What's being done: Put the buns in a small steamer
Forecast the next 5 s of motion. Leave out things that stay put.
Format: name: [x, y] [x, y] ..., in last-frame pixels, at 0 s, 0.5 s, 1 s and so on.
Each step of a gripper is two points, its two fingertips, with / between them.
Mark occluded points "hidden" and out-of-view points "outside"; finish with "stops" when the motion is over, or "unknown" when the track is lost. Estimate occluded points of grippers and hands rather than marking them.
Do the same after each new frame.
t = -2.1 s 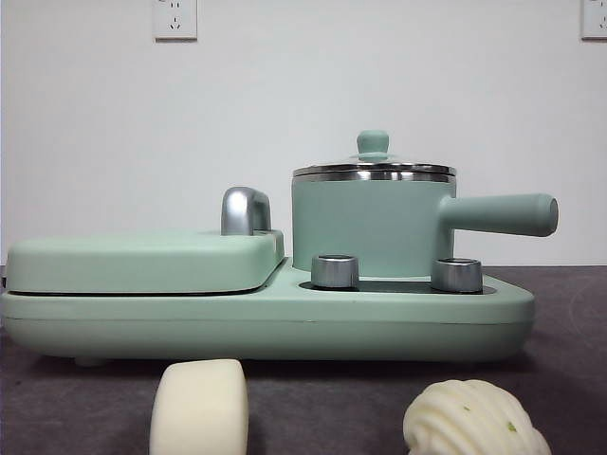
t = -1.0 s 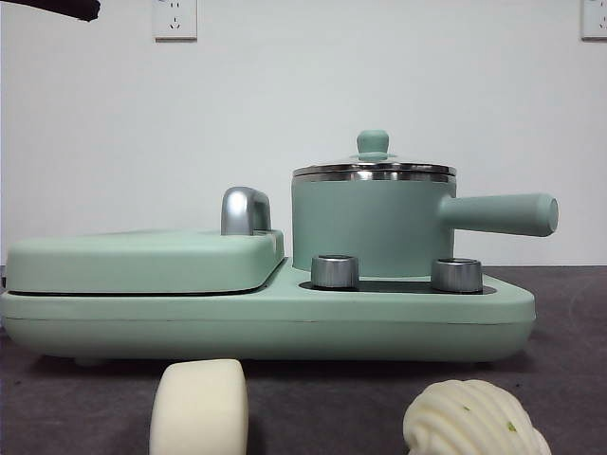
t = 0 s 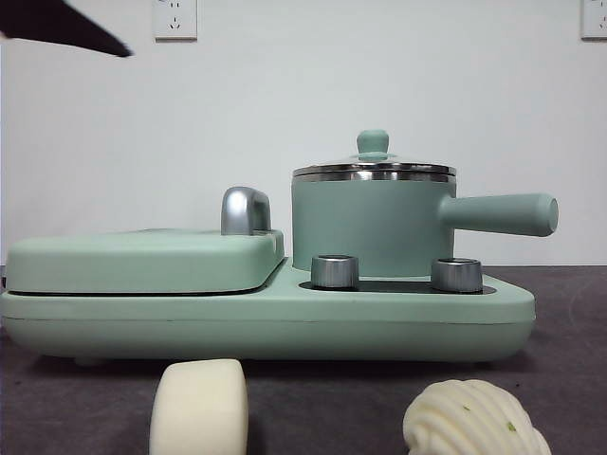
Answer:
glass lid with green knob: [374, 161] [374, 161] [374, 161] [374, 161] [372, 131] [369, 90] [291, 85] [200, 94] [178, 97] [176, 97] [173, 97]
smooth white rectangular bun: [199, 412] [199, 412] [199, 412] [199, 412] [199, 412] [199, 412] [199, 412] [199, 412] [201, 387] [239, 236] [354, 126]
left gripper: [128, 55]/[132, 52] [223, 77]/[242, 65] [315, 100]/[362, 71] [348, 143]/[391, 130] [351, 122]/[388, 115] [349, 74]/[383, 69] [276, 69]/[305, 65] [189, 79]/[214, 77] [167, 82]/[192, 81] [164, 82]/[190, 81] [161, 82]/[188, 82]
right gripper: outside outside outside outside outside outside outside [196, 103]/[317, 186] [139, 378]/[278, 374] [212, 228]/[268, 215] [340, 139]/[371, 133]

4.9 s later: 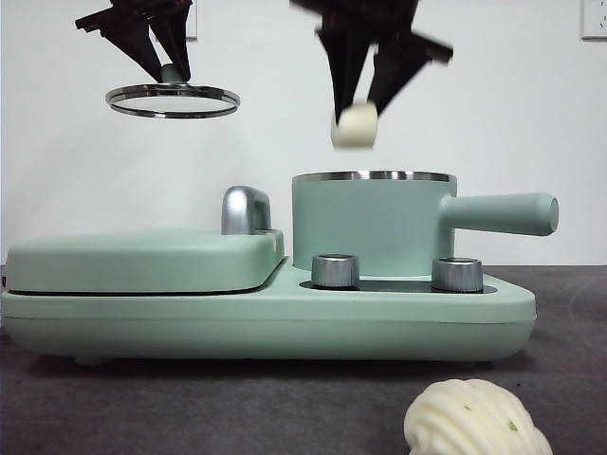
twisted scallion bun: [475, 428] [475, 428] [475, 428] [475, 428] [475, 428] [475, 428] [477, 412] [417, 165] [403, 144] hidden hidden
right gripper: [340, 125]/[372, 118] [339, 191]/[369, 191] [315, 179]/[367, 190] [357, 81]/[424, 113] [480, 41]/[567, 101] [444, 364]/[542, 358] [467, 429]/[514, 406] [404, 156]/[454, 154] [394, 156]/[428, 153] [396, 192]/[427, 190] [383, 177]/[436, 182]

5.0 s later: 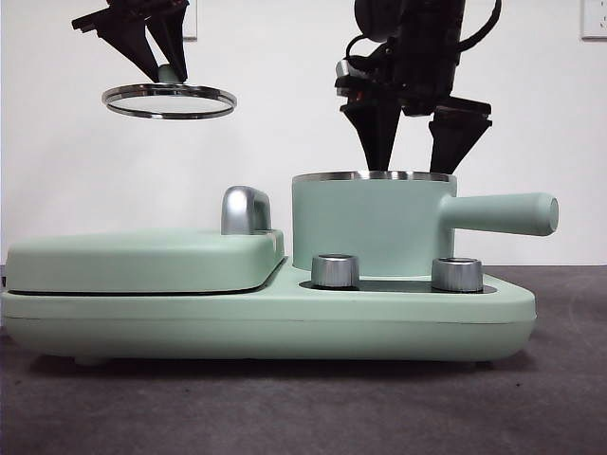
glass lid with green knob: [169, 98] [177, 97] [268, 92] [353, 119] [380, 147] [374, 156] [374, 161] stops
left gripper: [157, 82]/[184, 82] [165, 81]/[191, 80] [251, 72]/[280, 70] [333, 96]/[366, 92] [363, 132]/[394, 127] [358, 145]/[389, 141] [349, 156]/[396, 148] [314, 125]/[378, 111] [248, 1]/[275, 0] outside outside
right gripper: [381, 184]/[434, 188] [425, 20]/[484, 39] outside outside outside outside outside outside outside outside outside

